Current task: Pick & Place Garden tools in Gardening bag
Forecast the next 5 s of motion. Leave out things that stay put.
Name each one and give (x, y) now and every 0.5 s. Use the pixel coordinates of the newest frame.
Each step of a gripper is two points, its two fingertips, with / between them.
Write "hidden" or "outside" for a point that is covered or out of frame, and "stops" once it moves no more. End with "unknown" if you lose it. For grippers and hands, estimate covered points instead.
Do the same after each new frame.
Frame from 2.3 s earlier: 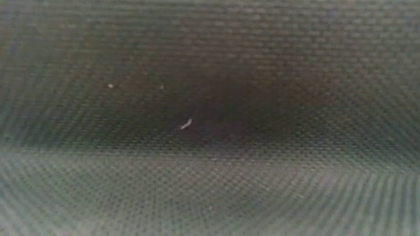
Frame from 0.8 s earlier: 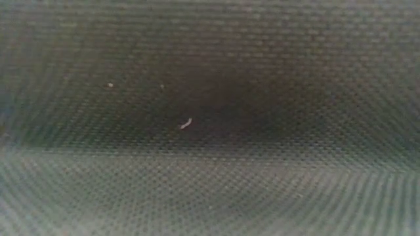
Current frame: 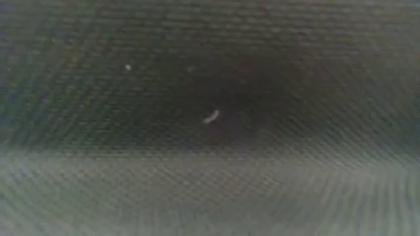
beige and green gardening bag: (210, 118) (210, 118) (210, 118) (205, 111) (200, 106) (198, 104) (195, 101) (189, 101) (196, 98) (208, 96) (210, 96)
left gripper: outside outside outside outside (141, 40)/(149, 39) (132, 37)/(141, 36) (124, 34)/(133, 33) (115, 33)/(124, 31) (128, 26)/(138, 24) outside outside
right gripper: outside outside outside outside (331, 23)/(352, 66) (328, 26)/(351, 69) (325, 30)/(349, 72) (322, 34)/(348, 76) (307, 22)/(333, 61) (286, 10)/(314, 35) (269, 16)/(298, 32)

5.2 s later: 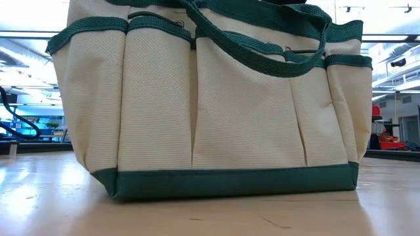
beige and green gardening bag: (210, 96) (210, 96) (210, 96) (210, 96) (209, 96) (206, 96) (202, 96) (201, 96) (201, 96) (200, 95) (199, 90)
right gripper: (262, 20)/(292, 33) (259, 23)/(289, 34) (259, 29)/(289, 38) (266, 38)/(290, 44) (273, 47)/(288, 49) (277, 50)/(285, 51) (277, 51)/(283, 53) (275, 52)/(282, 53) (274, 52)/(281, 53) (272, 50)/(279, 52) (270, 43)/(277, 44)

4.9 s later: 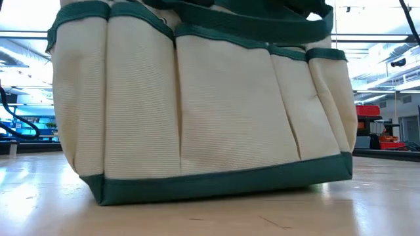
beige and green gardening bag: (200, 90) (194, 87) (195, 80) (199, 80) (205, 87) (207, 87) stops
right gripper: (270, 43)/(277, 44) outside outside (255, 63)/(262, 65) (256, 62)/(262, 64) (253, 62)/(272, 64) (250, 62)/(281, 64) (252, 65)/(287, 66) (255, 76)/(294, 77) (256, 90)/(297, 91) (259, 102)/(299, 104)

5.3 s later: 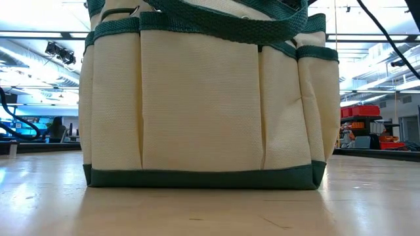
right gripper: (262, 108)/(299, 109) (272, 104)/(301, 106) outside outside outside outside outside outside outside outside outside

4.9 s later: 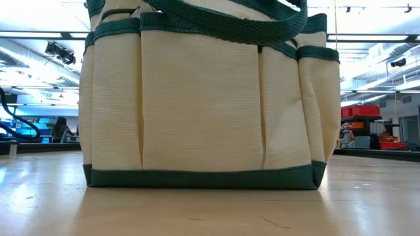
beige and green gardening bag: (209, 88) (209, 88) (210, 87) (221, 87) (233, 86) (247, 86) (255, 85) stops

